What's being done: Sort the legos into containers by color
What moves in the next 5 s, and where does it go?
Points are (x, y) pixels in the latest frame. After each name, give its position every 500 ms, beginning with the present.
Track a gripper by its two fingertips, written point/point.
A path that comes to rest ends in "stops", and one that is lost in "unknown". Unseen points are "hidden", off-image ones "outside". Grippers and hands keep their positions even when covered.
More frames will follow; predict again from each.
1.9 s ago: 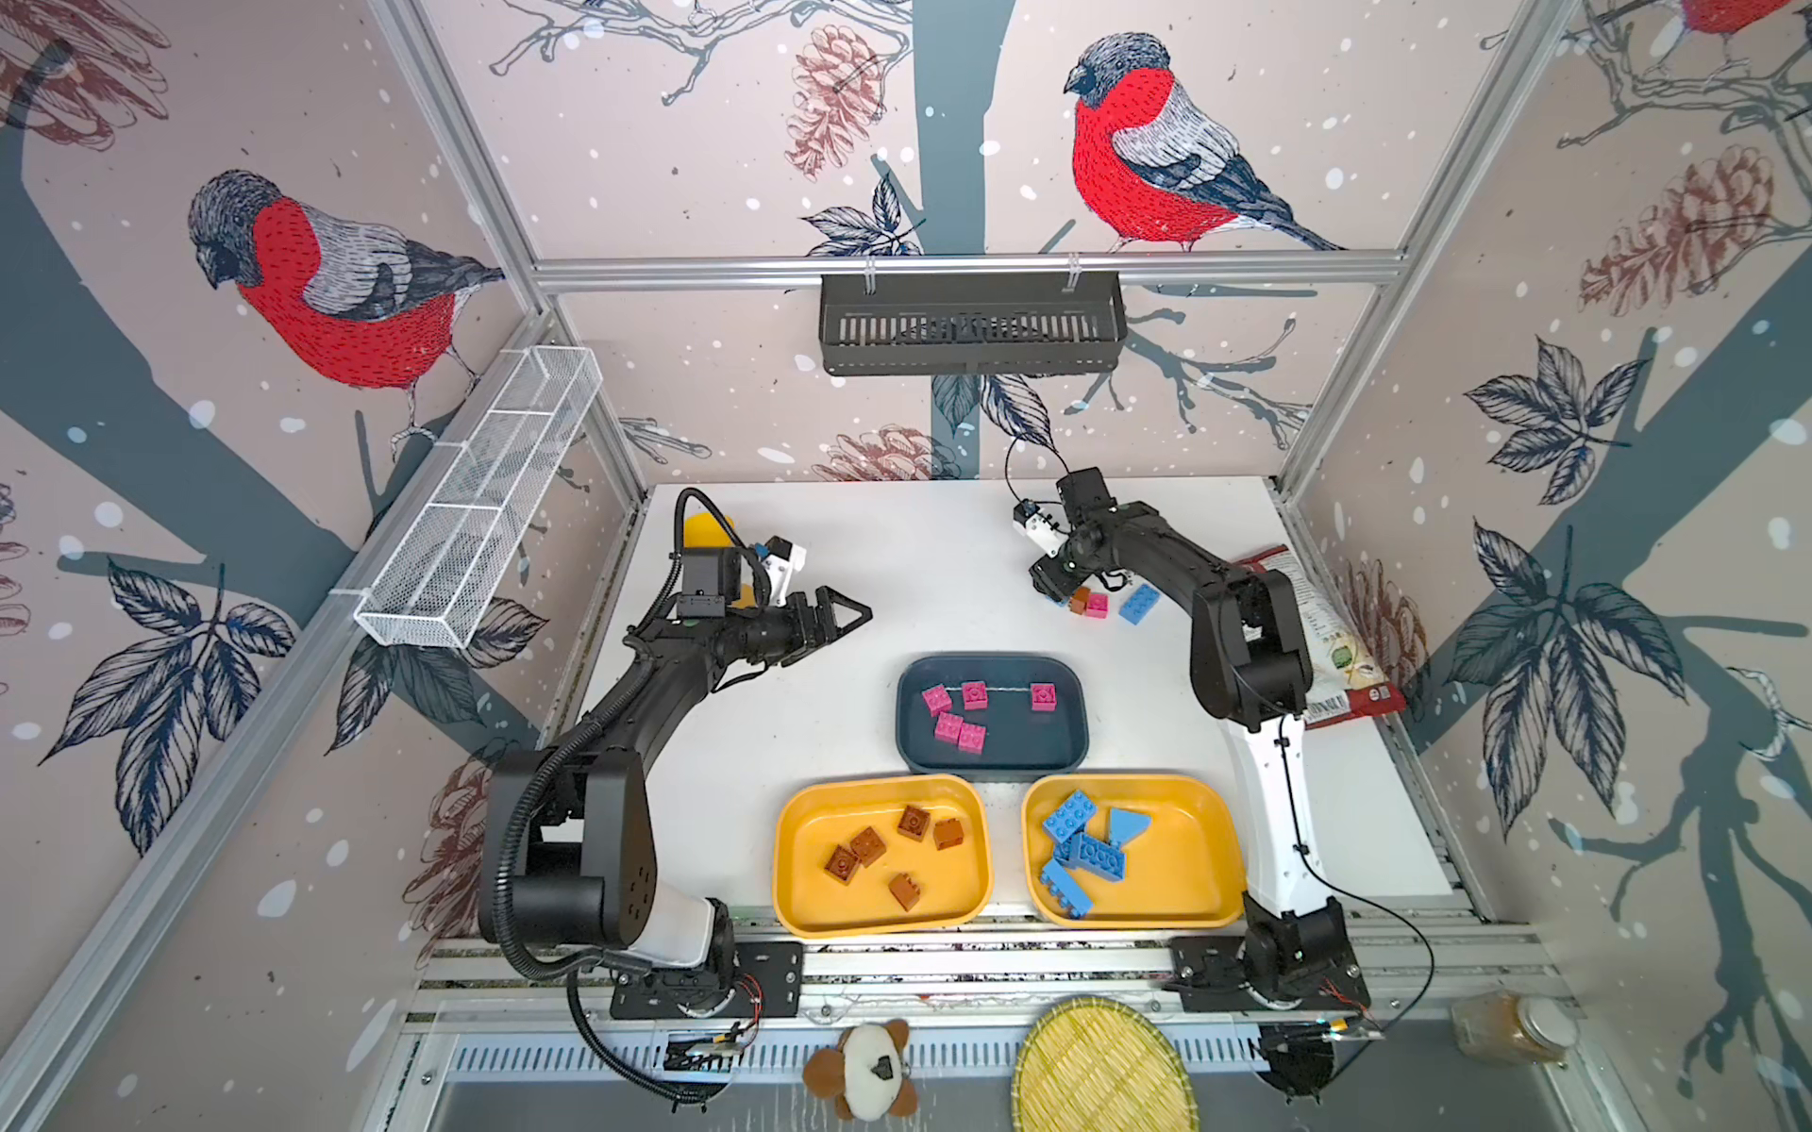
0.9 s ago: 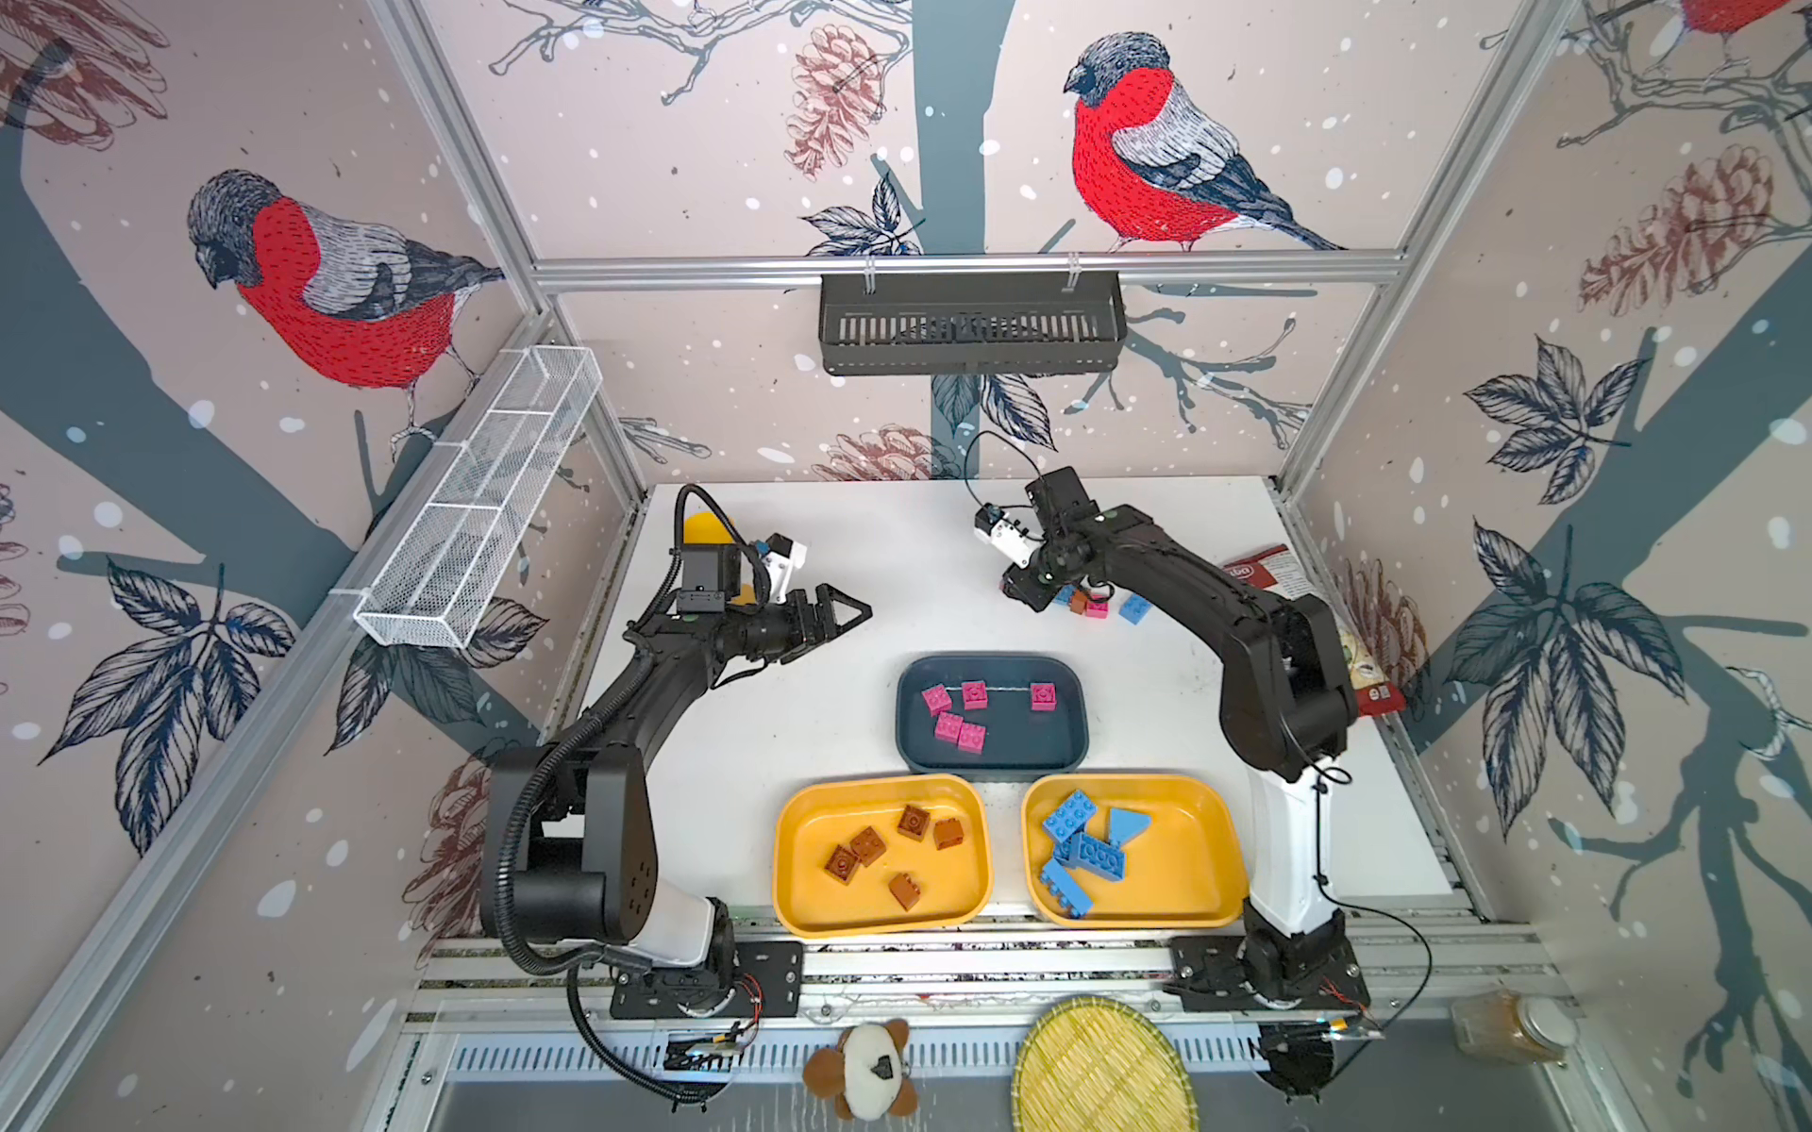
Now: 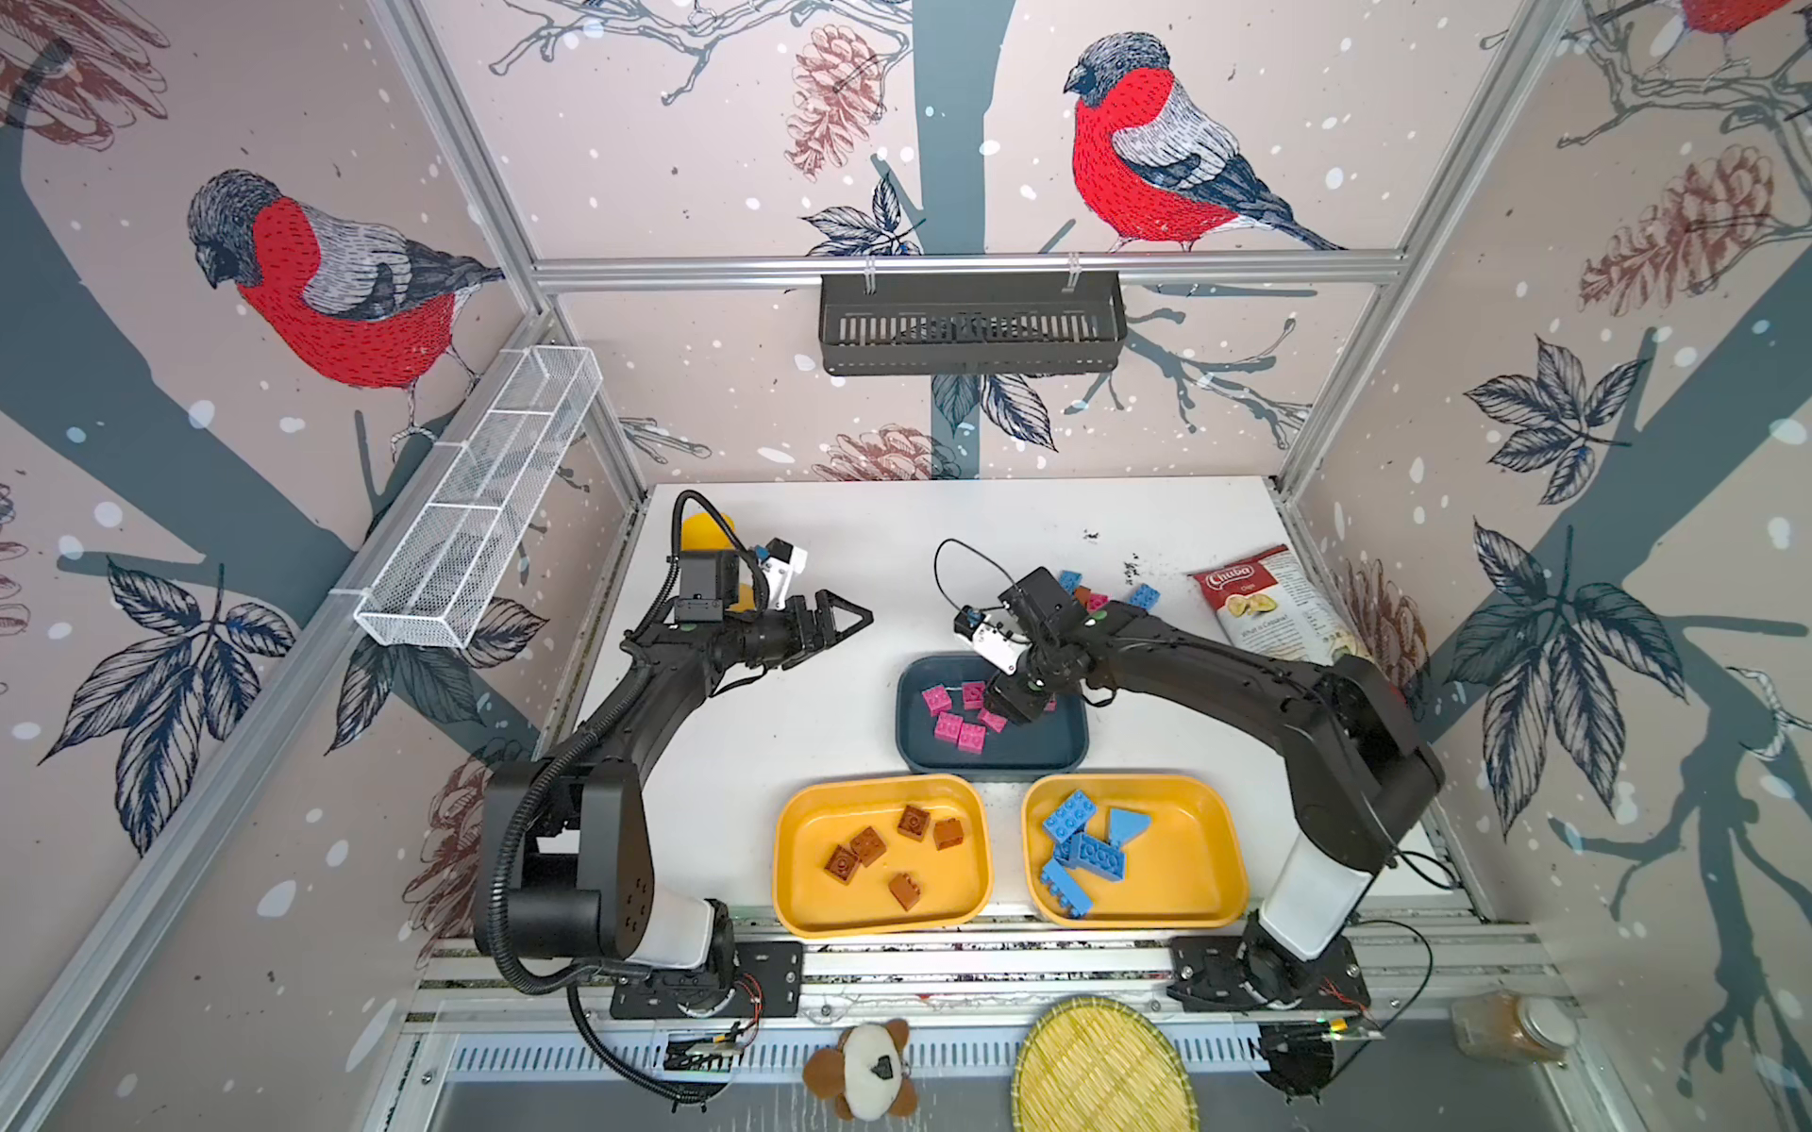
robot's right gripper: (985, 704)/(1007, 673) (1066, 581)/(1106, 568) (1058, 555)/(1099, 559) (1041, 572)/(1076, 576) (1014, 572)/(1047, 573) (1018, 582)/(1053, 579) (1022, 580)/(1058, 574) (1013, 597)/(1046, 592) (1028, 597)/(1063, 592) stops

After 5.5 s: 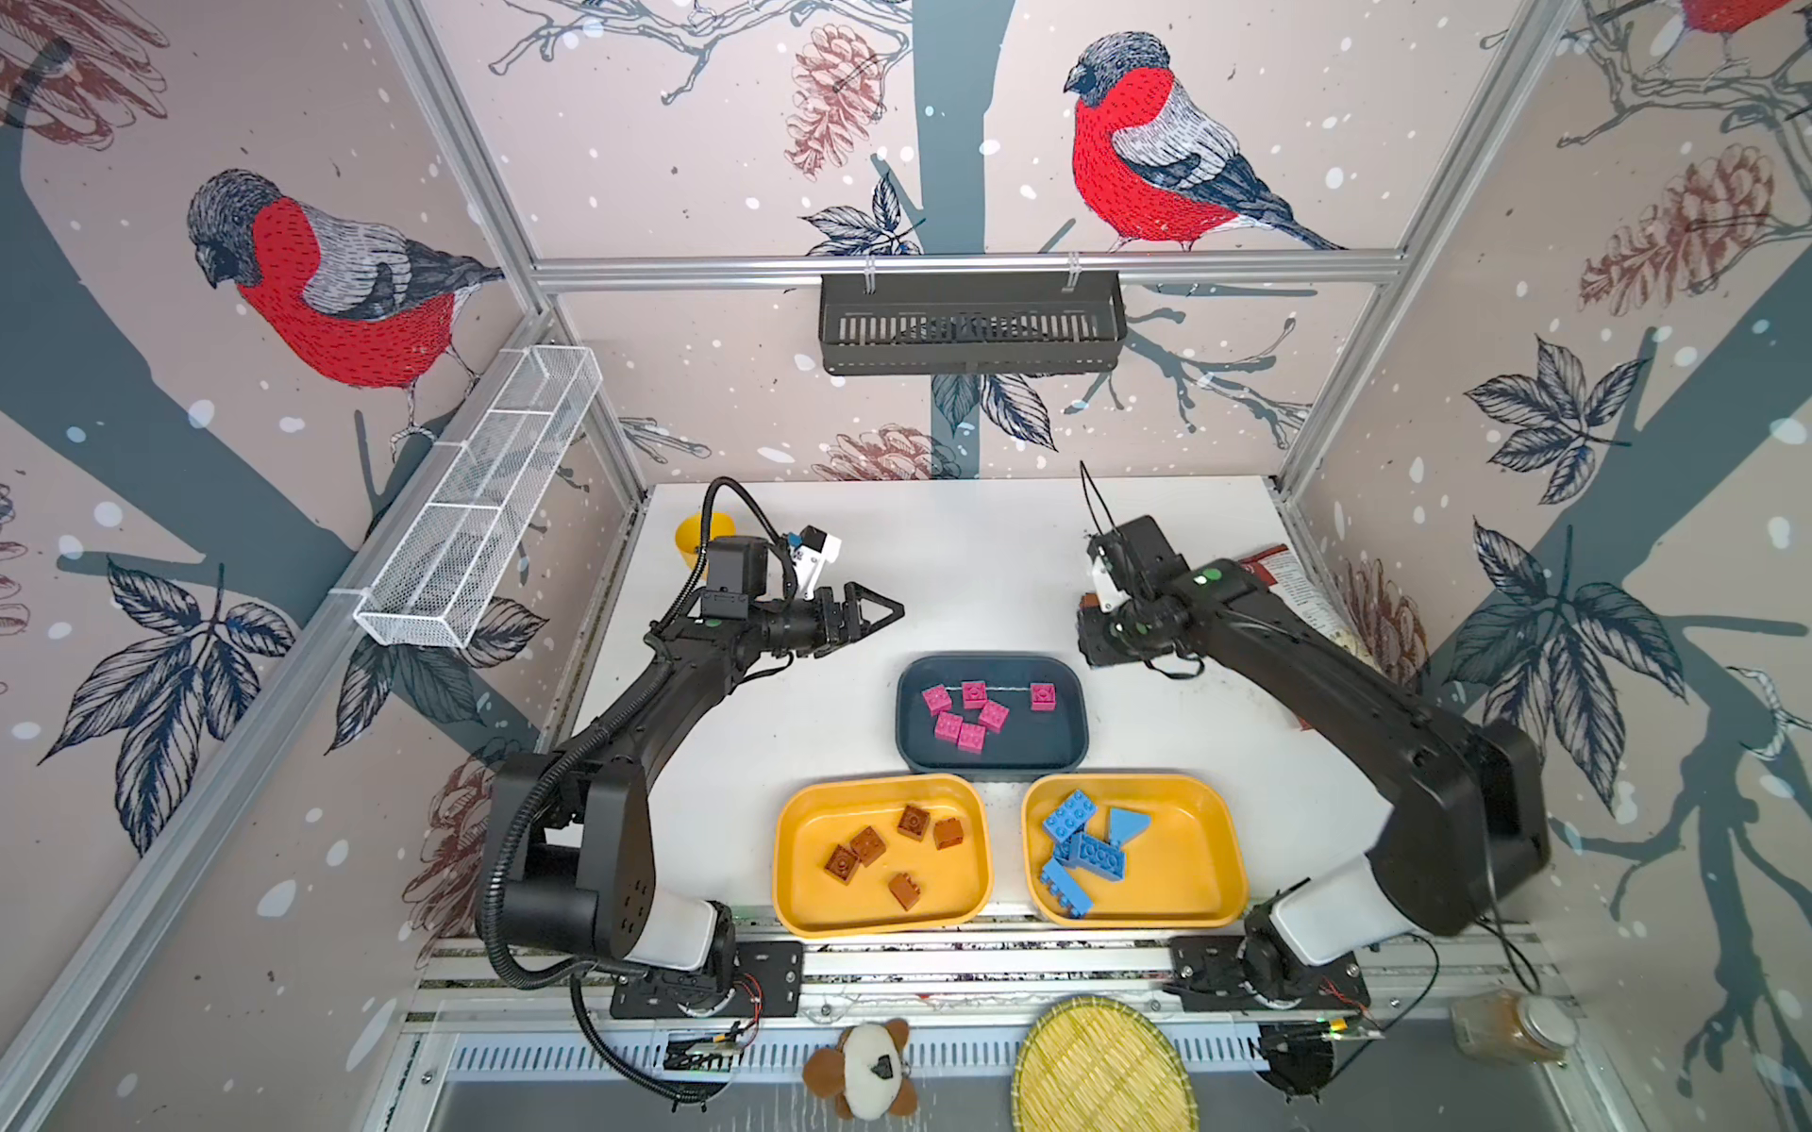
brown lego brick: (1087, 606) (1087, 606) (1087, 606) (1087, 606) hidden hidden hidden hidden hidden hidden (915, 866)
robot's left gripper: (871, 625)/(901, 611) (877, 631)/(906, 616) (879, 632)/(906, 618) (878, 632)/(906, 618) (876, 630)/(905, 616) (873, 632)/(903, 617) (871, 633)/(901, 619) (869, 633)/(899, 618) (860, 628)/(890, 613) (838, 639)/(871, 622) (835, 655)/(870, 638)
robot's right gripper: (1076, 644)/(1094, 642) (1106, 814)/(1127, 817) (1110, 779)/(1158, 798) (1094, 644)/(1137, 654) (1066, 616)/(1104, 623) (1060, 604)/(1094, 610) (1060, 597)/(1086, 600) (1063, 598)/(1076, 599) (989, 625)/(1002, 621) (919, 805)/(926, 789) (911, 844)/(923, 797)

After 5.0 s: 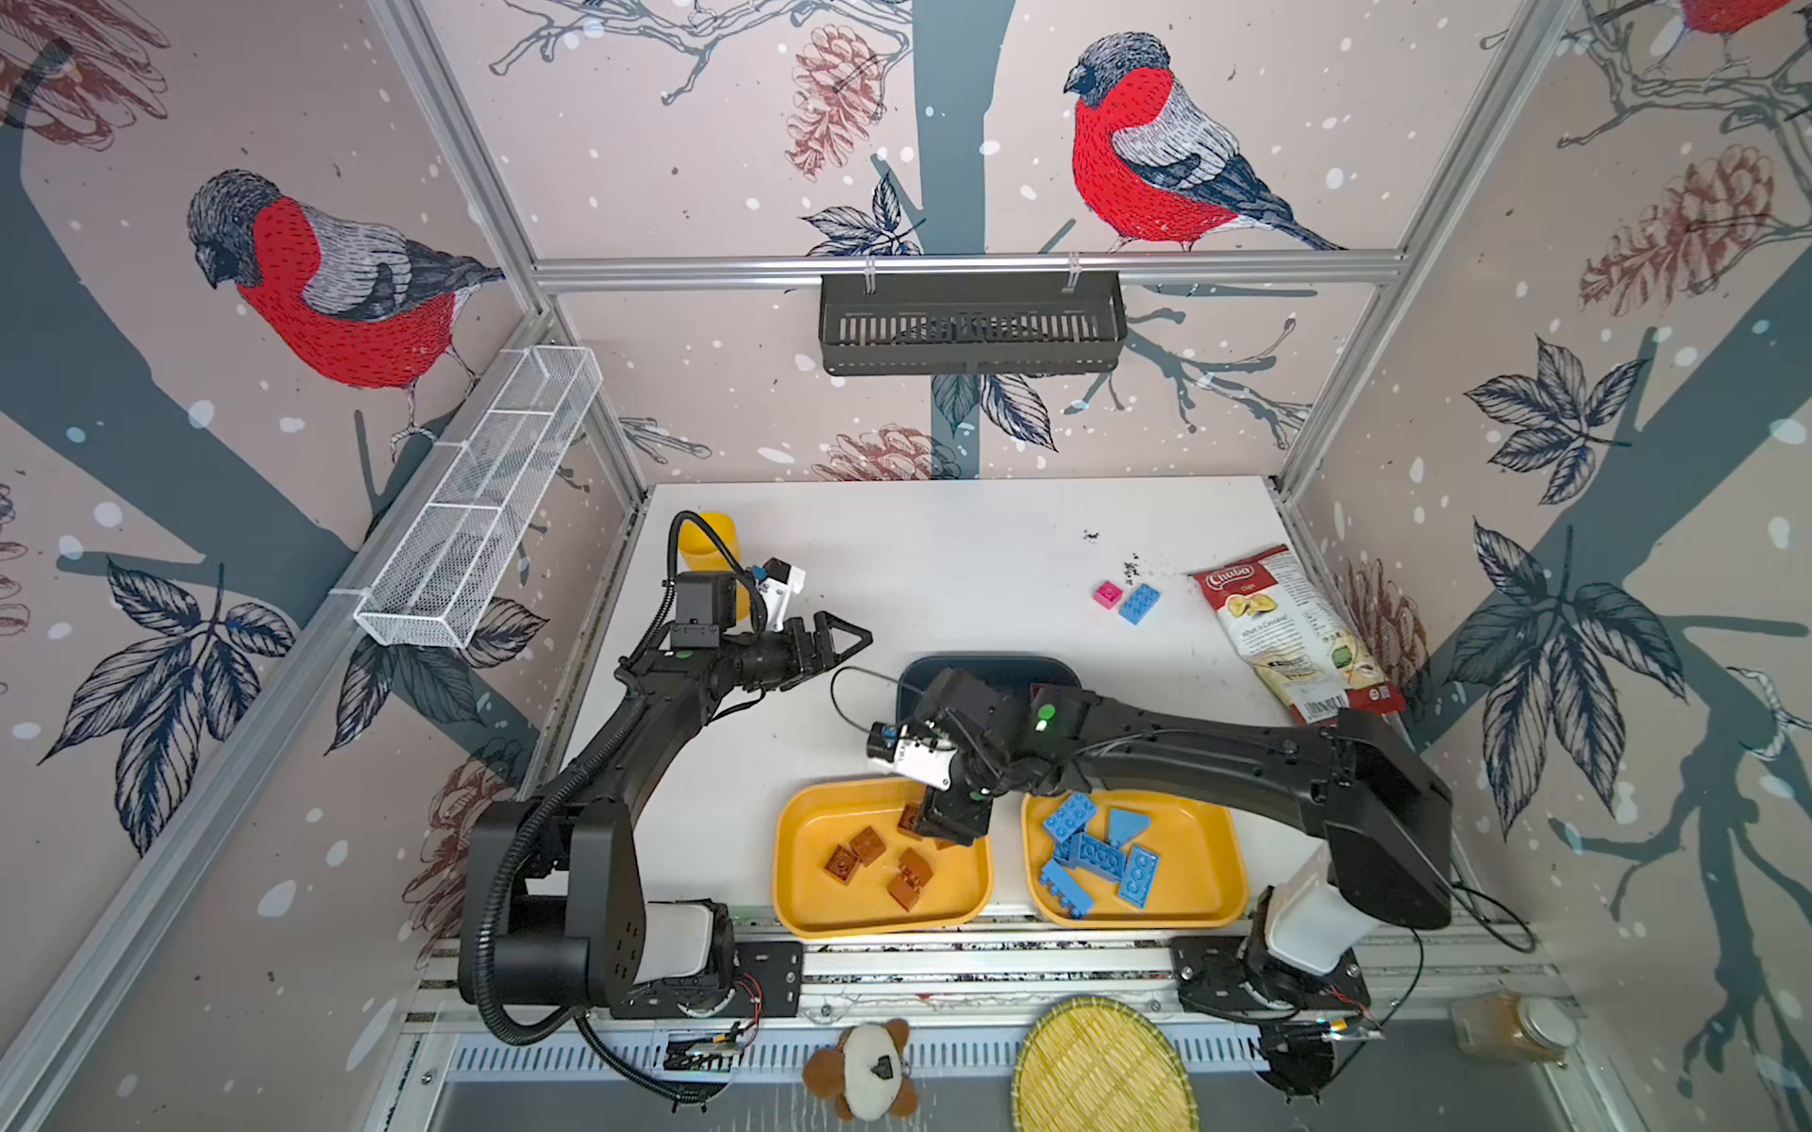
pink lego brick: (1107, 594) hidden hidden hidden hidden hidden hidden (1007, 748) stops
robot's left gripper: (835, 655)/(870, 638) (837, 653)/(871, 634) (839, 652)/(871, 633) (844, 646)/(873, 626) (846, 646)/(874, 625) (845, 627)/(873, 608) (858, 617)/(884, 600) stops
robot's right gripper: (914, 833)/(926, 786) (1041, 630)/(1080, 611) (1099, 589)/(1139, 572) (1094, 591)/(1125, 574) (1098, 591)/(1110, 584) (1048, 604)/(1062, 592) (1009, 714)/(1020, 699) (1036, 688)/(1064, 660) (1139, 594)/(1185, 600) (1126, 576)/(1168, 597) (1124, 585)/(1152, 598)

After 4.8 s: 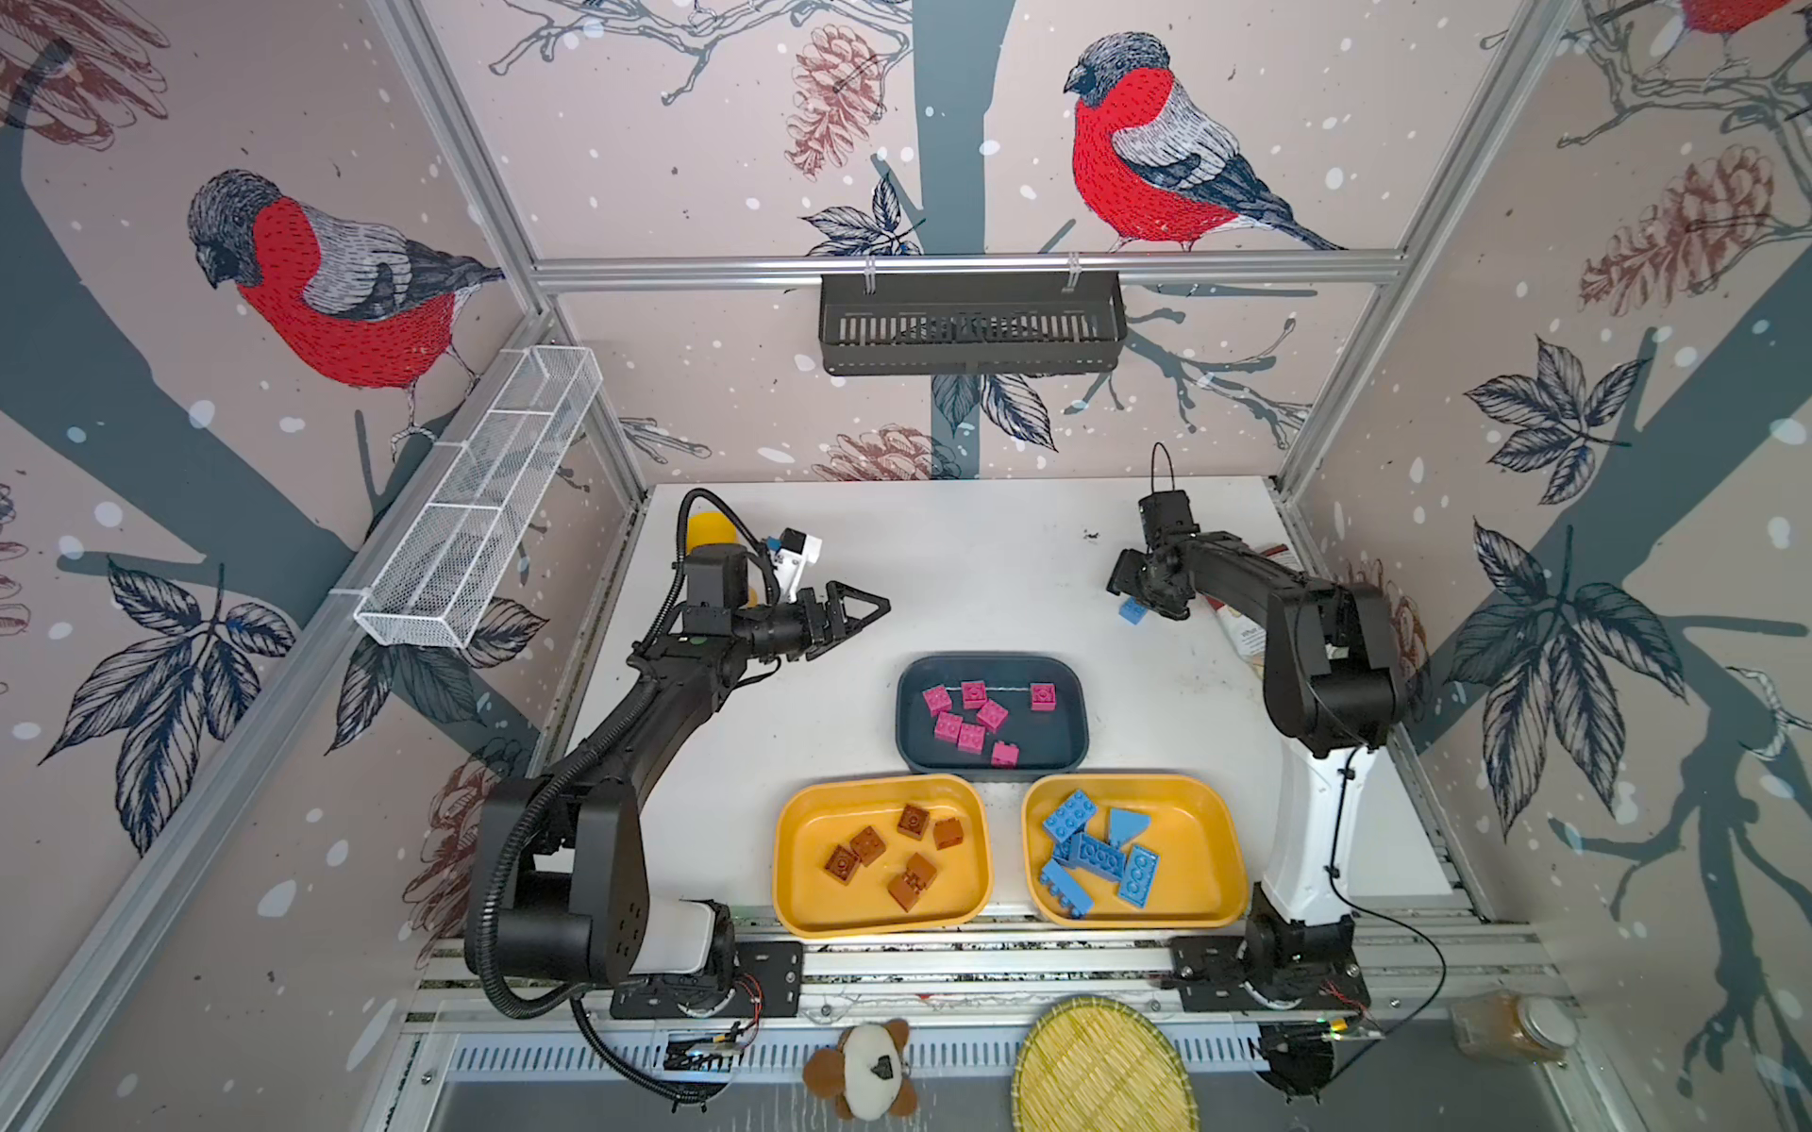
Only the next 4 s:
blue lego brick: (1135, 606) (1135, 608) (1141, 631) (1162, 745) (1180, 843) stops
robot's left gripper: (862, 623)/(888, 606) (862, 625)/(888, 608) (868, 626)/(893, 609) (878, 629)/(901, 612) (867, 622)/(898, 605) (743, 638)/(803, 617) (693, 651)/(758, 637) (703, 652)/(770, 645) (703, 640)/(771, 634)
robot's right gripper: (1118, 578)/(1155, 596) (1127, 588)/(1143, 594) (1125, 606)/(1145, 610) (1140, 764)/(1162, 771) (1146, 734)/(1202, 760) (1205, 619)/(1271, 643) (1237, 606)/(1306, 628) (1203, 628)/(1272, 637) (1182, 634)/(1250, 638)

